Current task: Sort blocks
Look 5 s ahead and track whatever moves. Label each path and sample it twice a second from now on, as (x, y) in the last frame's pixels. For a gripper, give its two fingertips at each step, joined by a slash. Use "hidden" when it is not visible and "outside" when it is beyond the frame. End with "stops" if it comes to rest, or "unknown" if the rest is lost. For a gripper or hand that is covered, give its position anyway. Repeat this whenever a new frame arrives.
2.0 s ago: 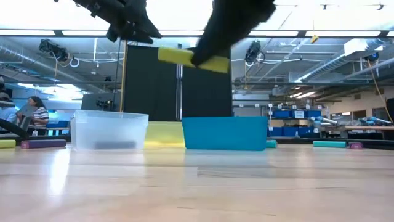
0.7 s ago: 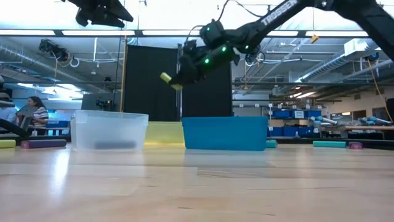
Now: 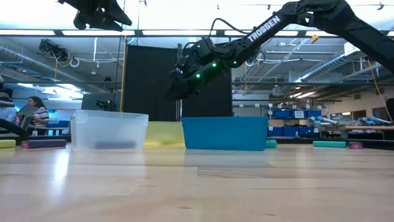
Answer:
robot's left gripper: (123, 30)/(131, 24) (128, 25)/(130, 18) (102, 43)/(98, 30) outside outside outside outside outside outside outside (75, 0)/outside
robot's right gripper: (163, 95)/(168, 97) (165, 49)/(169, 53) (194, 59)/(198, 63) (210, 43)/(213, 48) (208, 33)/(209, 39) (208, 22)/(208, 30) (208, 19)/(208, 28) (208, 19)/(208, 28) (208, 21)/(208, 29) (208, 21)/(208, 29) (204, 4)/(206, 11)

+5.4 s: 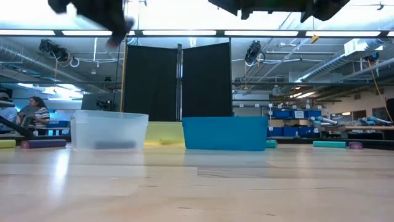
purple block: (120, 34) (115, 81) (115, 120) (114, 144) stops
robot's left gripper: (118, 34)/(126, 34) (113, 92)/(120, 93) (121, 98)/(133, 100) (167, 57)/(178, 57) (170, 51)/(181, 50) (174, 48)/(184, 46) (178, 47)/(189, 43) (182, 47)/(192, 42) (181, 49)/(191, 44) (183, 48)/(192, 43) (179, 23)/(187, 15)
robot's right gripper: outside (213, 12)/(217, 14) (220, 16)/(223, 21) (261, 48)/(259, 58) (327, 82)/(295, 88) outside/(345, 101) outside outside outside outside (315, 80)/(295, 80)

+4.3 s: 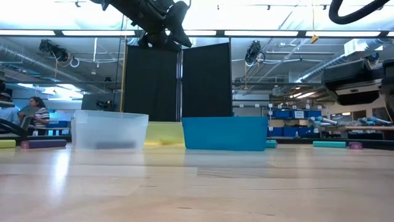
yellow block: hidden (346, 98) (232, 39) (171, 55) (158, 86) (157, 118) (156, 142) stops
robot's left gripper: (181, 50)/(191, 45) (184, 40)/(193, 33) (164, 7)/outside (137, 5)/outside (131, 9)/(140, 4) (130, 11)/(139, 6) (118, 27)/(128, 23) (128, 41)/(138, 39) (139, 58)/(150, 57) (134, 70)/(144, 70) (85, 83)/(91, 85)
robot's right gripper: outside (388, 144)/(354, 140) (211, 14)/(206, 16) (167, 56)/(169, 58) (154, 80)/(157, 82) (157, 74)/(161, 78) (203, 23)/(205, 27) (251, 34)/(253, 39) (274, 77)/(279, 79) (278, 82)/(283, 83) (278, 82)/(284, 83)

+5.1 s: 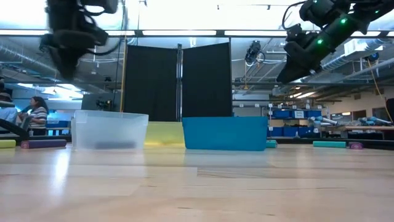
robot's left gripper: (65, 81)/(70, 84) (27, 101)/(31, 104) (33, 100)/(37, 101) (37, 101)/(43, 100) (38, 114)/(41, 117) (30, 115)/(26, 121) (44, 103)/(49, 104) (55, 100)/(66, 99) (84, 110)/(93, 111) (95, 128)/(104, 129) (93, 138)/(101, 139)
robot's right gripper: (278, 81)/(283, 83) (275, 78)/(280, 79) (273, 76)/(278, 78) (272, 75)/(277, 77) (272, 74)/(276, 76) (271, 73)/(274, 75) (270, 72)/(273, 74) (266, 67)/(270, 69) stops

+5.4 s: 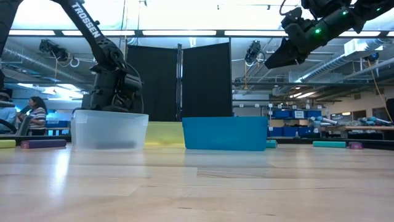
robot's left gripper: (87, 146)/(95, 148) (90, 147)/(94, 148) (96, 131)/(100, 132) (142, 93)/(146, 92) (160, 113)/(165, 112) (161, 97)/(170, 93) (161, 54)/(168, 48) (155, 56)/(162, 51) (156, 52)/(163, 48) stops
robot's right gripper: (265, 64)/(267, 67) (265, 64)/(267, 67) (265, 64)/(268, 67) (265, 63)/(267, 66) (264, 63)/(267, 67) (268, 70)/(272, 73) (281, 102)/(283, 104) (306, 131)/(311, 130) (322, 135)/(329, 131) (325, 146)/(332, 142) (322, 152)/(326, 151)

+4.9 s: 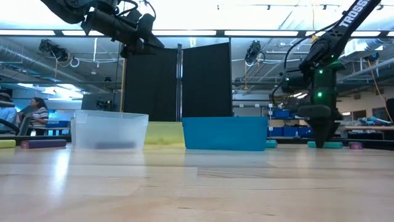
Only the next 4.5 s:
teal block: (325, 145) (324, 143) (292, 102) (259, 91) (239, 85) hidden hidden hidden hidden hidden
robot's left gripper: (157, 52)/(164, 47) (158, 52)/(164, 46) (158, 52)/(164, 46) (158, 51)/(164, 45) (158, 51)/(164, 45) (156, 58)/(163, 52) (121, 53)/(127, 47) (47, 69)/(56, 65) (42, 108)/(53, 110) (44, 104)/(44, 106)
robot's right gripper: (321, 151)/(326, 150) (321, 146)/(324, 145) (288, 102)/(291, 104) (245, 72)/(247, 76) (230, 87)/(233, 95) (222, 56)/(225, 63) (228, 49)/(231, 54) stops

